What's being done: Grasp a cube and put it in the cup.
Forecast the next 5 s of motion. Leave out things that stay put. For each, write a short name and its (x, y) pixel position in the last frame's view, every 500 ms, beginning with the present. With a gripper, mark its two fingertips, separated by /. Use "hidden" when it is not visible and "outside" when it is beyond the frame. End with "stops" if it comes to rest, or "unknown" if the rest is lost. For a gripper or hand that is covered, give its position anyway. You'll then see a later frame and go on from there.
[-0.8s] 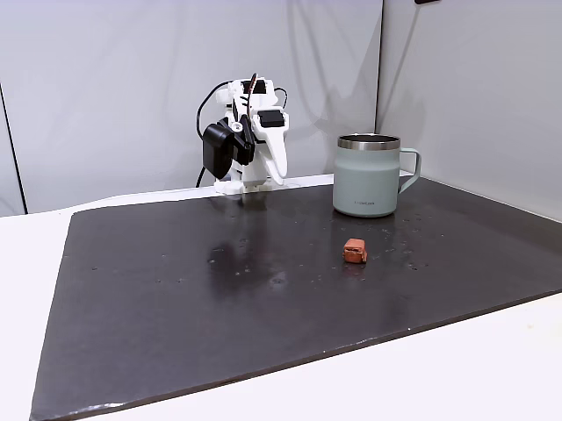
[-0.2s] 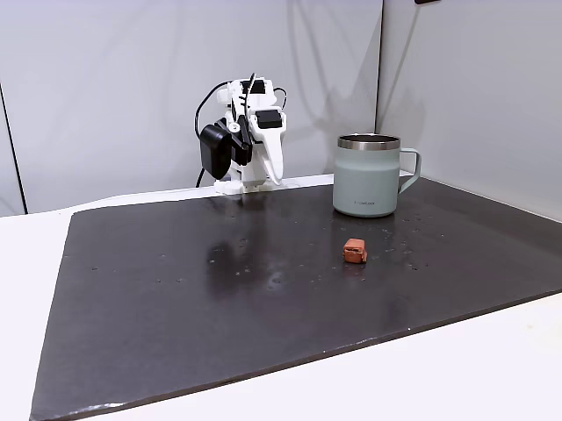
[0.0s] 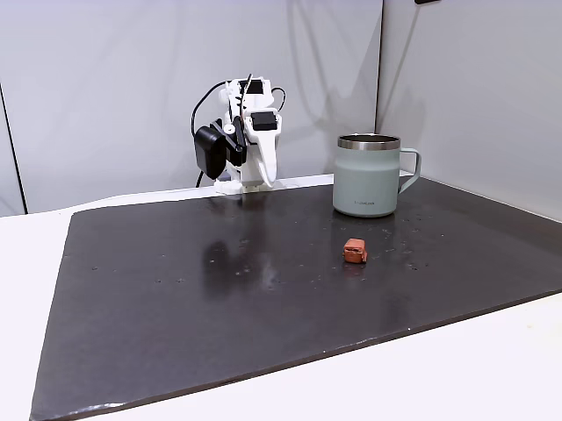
gripper: (269, 188)/(269, 188) (263, 145)/(263, 145) (267, 160)/(267, 160) (284, 175)/(284, 175) (309, 181)/(309, 181) (338, 185)/(338, 185) (343, 194)/(343, 194) (350, 204)/(359, 202) (341, 215)/(394, 207) (327, 255)/(376, 257) (334, 263)/(375, 265)

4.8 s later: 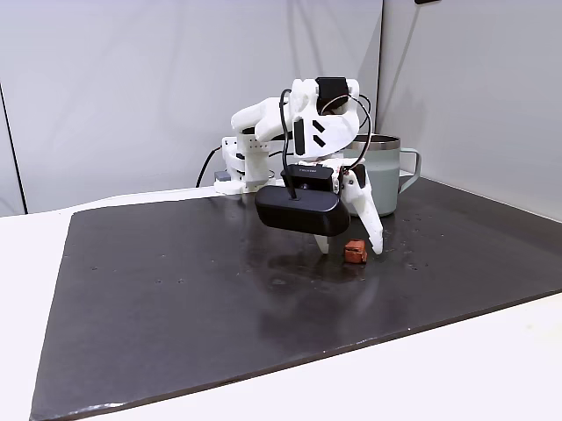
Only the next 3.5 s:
small red-brown cube: (355, 251) (347, 246) (339, 241) (331, 184) (323, 90) (350, 90) (346, 114) (351, 122)
gripper: (332, 262)/(377, 264) (333, 264)/(356, 266) (333, 264)/(343, 265) (337, 187)/(346, 185) (322, 106)/(331, 101) (349, 103)/(357, 100) (343, 124)/(351, 122) (348, 132)/(355, 131)

